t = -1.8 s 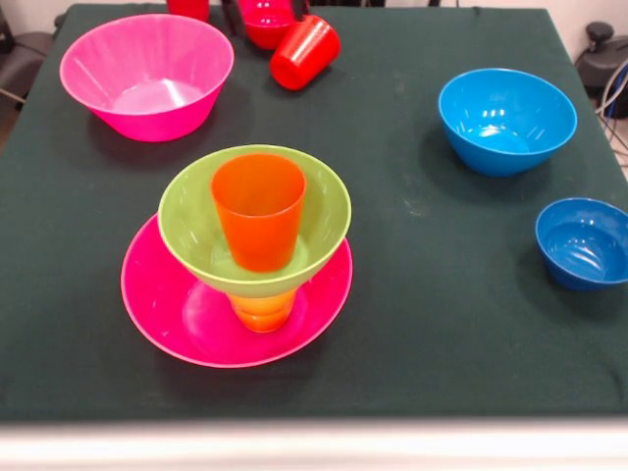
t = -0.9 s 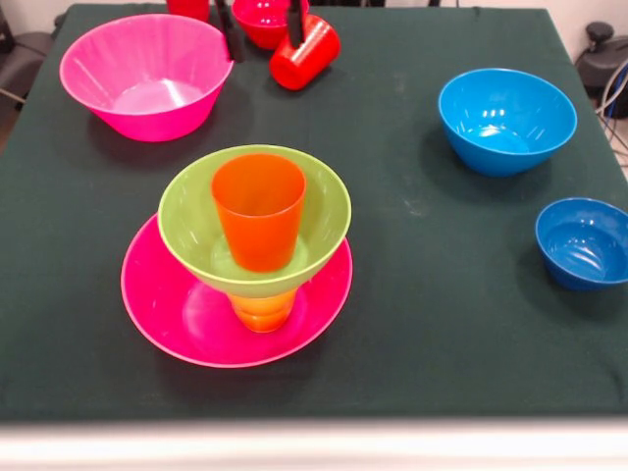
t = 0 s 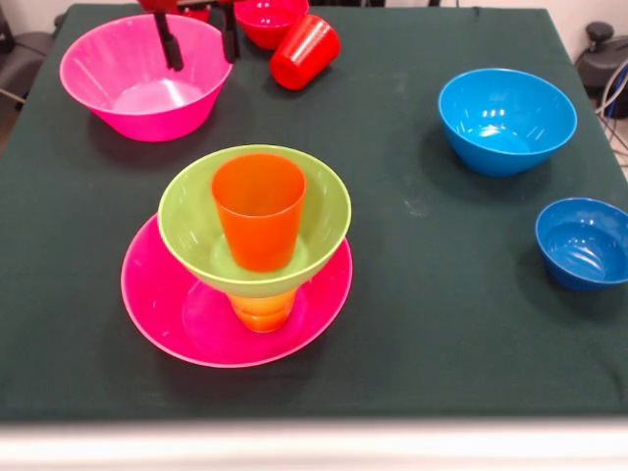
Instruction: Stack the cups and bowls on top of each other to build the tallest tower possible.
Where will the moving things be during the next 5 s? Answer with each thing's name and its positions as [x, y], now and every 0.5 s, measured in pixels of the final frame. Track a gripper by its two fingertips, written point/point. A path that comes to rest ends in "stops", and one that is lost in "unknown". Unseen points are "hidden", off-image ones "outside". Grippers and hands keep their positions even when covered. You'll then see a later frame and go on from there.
large pink bowl: [147, 78] [147, 78] [147, 78] [147, 78] [146, 77] [145, 76] [154, 70] [162, 64] [158, 65] [148, 72] [145, 74]
robot gripper: [177, 70]/[233, 62] [184, 94]/[237, 85] [184, 112]/[235, 105] [179, 109]/[228, 103] [168, 101]/[217, 96] [157, 96]/[206, 93] [148, 104]/[198, 102] [152, 119]/[201, 119] [158, 115]/[206, 115] [157, 97]/[205, 98] [150, 87]/[198, 90]

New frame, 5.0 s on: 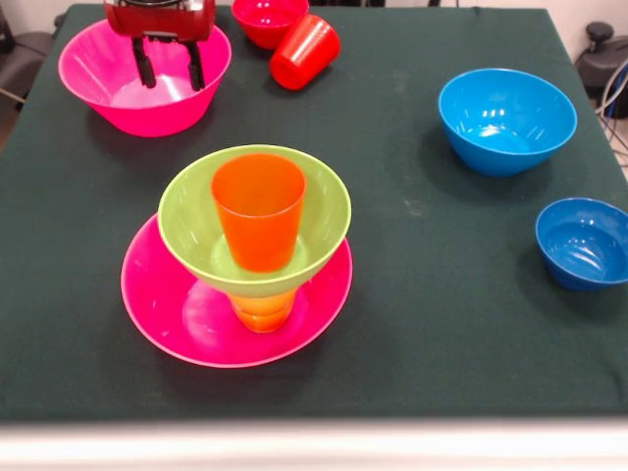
large pink bowl: [145, 74] [145, 74] [145, 74] [145, 74] [145, 74] [143, 73] [138, 72] [132, 71] [113, 68] [66, 69] [27, 76]
robot gripper: [150, 87]/[198, 90] [158, 89]/[206, 92] [193, 82]/[241, 81] [213, 68]/[258, 67] [197, 64]/[241, 65] [197, 74]/[235, 78] [200, 78]/[227, 86] [198, 74]/[222, 85] [173, 57]/[194, 69] [118, 45]/[140, 59] [67, 67]/[90, 80]

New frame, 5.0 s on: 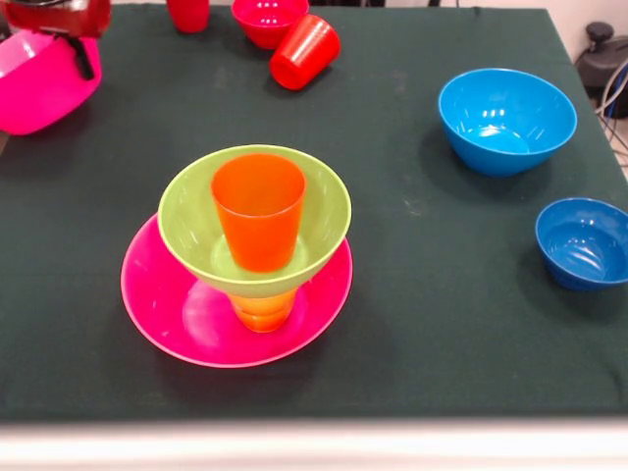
large pink bowl: [27, 76] [16, 85] [14, 93] [16, 95] [12, 93] [5, 91] hidden hidden hidden hidden hidden
robot gripper: [67, 67]/[90, 80] [24, 93]/[73, 104] [37, 110]/[84, 114] [30, 118]/[78, 120] [3, 122]/[53, 124] outside outside outside [0, 90]/[56, 87] [21, 82]/[79, 79] [67, 76]/[120, 68]

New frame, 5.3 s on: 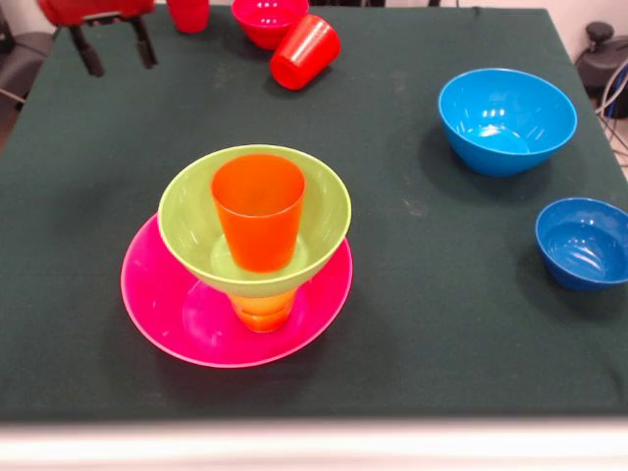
light blue bowl: [507, 122] [507, 122] [507, 122] [507, 122] [507, 122] [507, 122] [522, 121] stops
robot gripper: [99, 76]/[151, 67] [177, 78]/[228, 69] [242, 74]/[293, 70] [294, 72]/[344, 71] [338, 86]/[387, 89] [387, 128]/[435, 132] [417, 152]/[466, 160] [438, 172]/[489, 180] [449, 193]/[502, 202] [467, 232]/[524, 244] [497, 262]/[557, 275]

